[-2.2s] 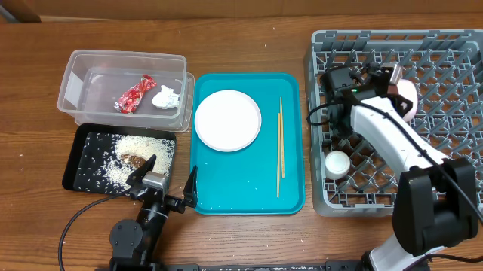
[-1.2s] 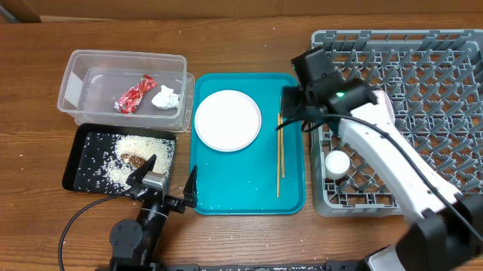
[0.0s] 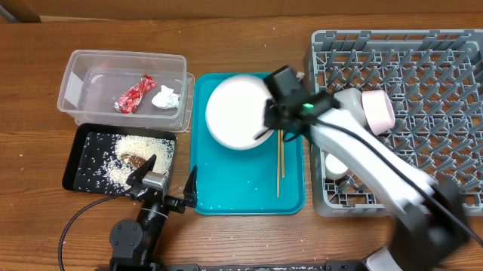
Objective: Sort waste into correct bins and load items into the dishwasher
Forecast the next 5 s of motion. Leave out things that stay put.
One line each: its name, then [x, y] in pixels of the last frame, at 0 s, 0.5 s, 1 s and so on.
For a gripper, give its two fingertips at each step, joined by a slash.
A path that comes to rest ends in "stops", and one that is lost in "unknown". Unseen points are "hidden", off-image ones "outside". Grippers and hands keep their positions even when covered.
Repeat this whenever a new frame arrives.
pale pink plate: [240, 112] [397, 44] [449, 67] [433, 93] [427, 108] stops
robot's right gripper: [280, 114]/[281, 114] [436, 82]/[436, 82] [471, 92]/[471, 92] [454, 107]/[454, 107] [396, 100]/[415, 99] [341, 95]/[369, 93] [270, 134]/[289, 128] [268, 155]/[282, 150] [277, 150]/[286, 148] [275, 161]/[285, 156] [272, 157]/[283, 152]

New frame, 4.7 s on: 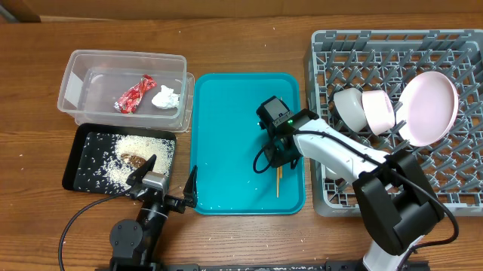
wooden chopstick: [278, 155] [278, 155] [283, 155] [287, 155] [289, 143] [288, 122] [310, 111] hidden hidden hidden hidden
wooden chopstick: [281, 138] [281, 138] [287, 137] [293, 137] stops
robot's right gripper: [277, 158]/[286, 153] [270, 156]/[279, 152] [271, 159]/[279, 155] [278, 145]/[288, 141] [286, 153]/[290, 152] [279, 143]/[279, 143] [327, 86]/[328, 86] [296, 110]/[308, 106] [279, 134]/[290, 130] [287, 134]/[296, 132] [281, 140]/[283, 140]

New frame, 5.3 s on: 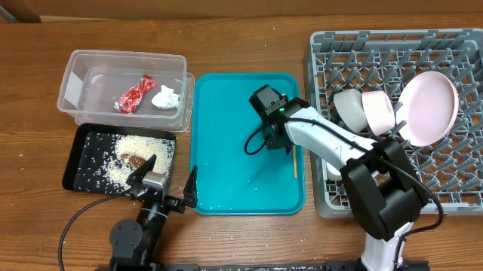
robot's right gripper: [283, 137]/[291, 135] [292, 133]/[298, 132] [282, 141]/[282, 141] [314, 83]/[314, 83] [331, 95]/[336, 95] [316, 104]/[359, 98] [351, 134]/[402, 126] [372, 132]/[421, 132] [360, 149]/[402, 150] [354, 147]/[394, 147] [350, 151]/[389, 151]

